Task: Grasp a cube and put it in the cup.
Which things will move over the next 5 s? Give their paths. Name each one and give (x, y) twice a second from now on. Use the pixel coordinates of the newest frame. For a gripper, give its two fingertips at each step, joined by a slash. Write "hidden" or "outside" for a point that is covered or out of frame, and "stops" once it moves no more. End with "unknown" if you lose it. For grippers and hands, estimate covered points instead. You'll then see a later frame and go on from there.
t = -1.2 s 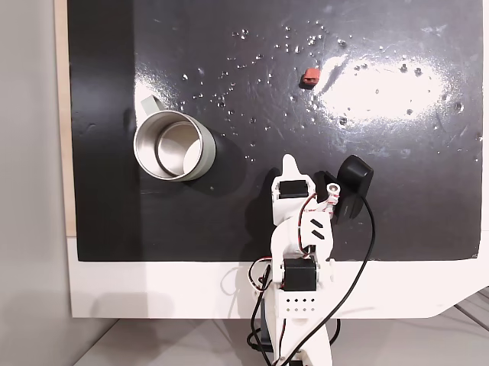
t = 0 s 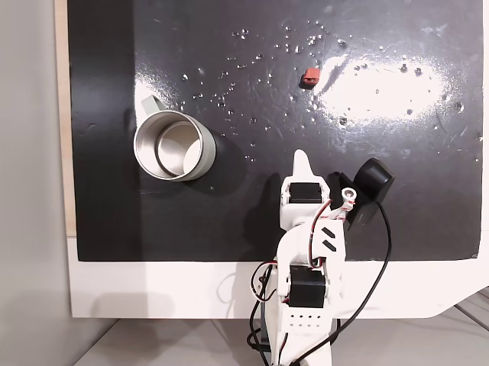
gripper: (304, 155)/(304, 155) (314, 120)/(314, 120) (324, 80)/(324, 80) (312, 76)/(312, 76) (309, 79)/(309, 79) (307, 79)/(307, 79) (316, 79)/(324, 61) (317, 78)/(330, 48) (314, 84)/(326, 56) (313, 87)/(324, 58) (313, 87)/(322, 62)

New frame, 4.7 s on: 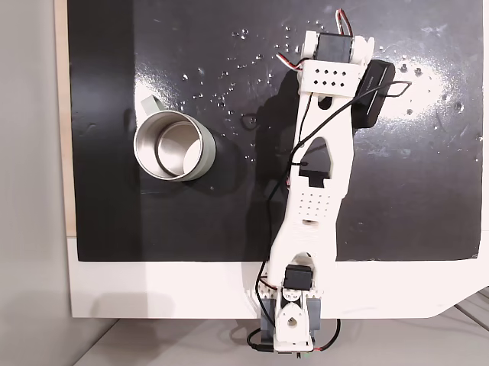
gripper: (312, 88)/(323, 60) (312, 89)/(321, 66) (312, 89)/(315, 82) (311, 76)/(313, 70) (314, 60)/(317, 53) (316, 64)/(319, 56) (266, 69)/(267, 60) (195, 95)/(192, 88) (166, 137)/(161, 132) (173, 147)/(168, 142) (173, 150)/(155, 131)

